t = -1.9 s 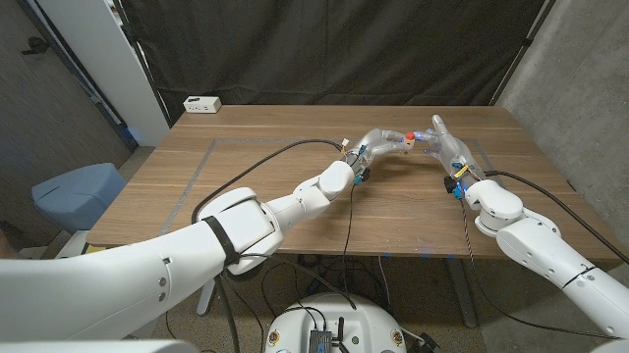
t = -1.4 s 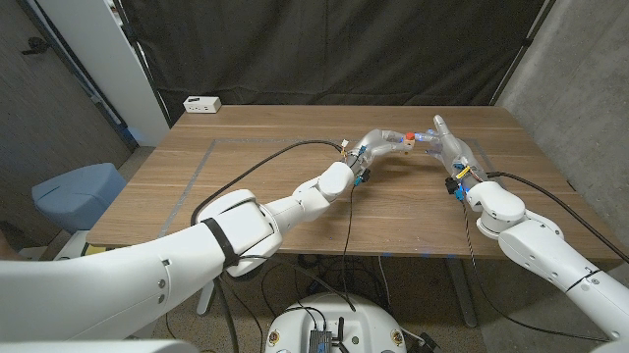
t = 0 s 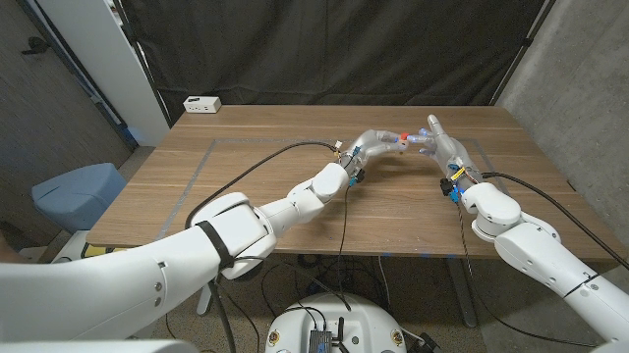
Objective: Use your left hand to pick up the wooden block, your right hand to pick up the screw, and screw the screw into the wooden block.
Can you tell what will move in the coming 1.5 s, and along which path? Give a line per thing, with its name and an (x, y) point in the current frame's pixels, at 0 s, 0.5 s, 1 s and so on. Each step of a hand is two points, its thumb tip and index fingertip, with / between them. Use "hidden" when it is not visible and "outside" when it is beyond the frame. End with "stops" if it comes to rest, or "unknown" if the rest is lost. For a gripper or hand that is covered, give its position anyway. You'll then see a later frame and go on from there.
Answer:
right hand: (407, 138)/(431, 117) (411, 136)/(433, 115) (412, 132)/(433, 114) (415, 128)/(433, 114)

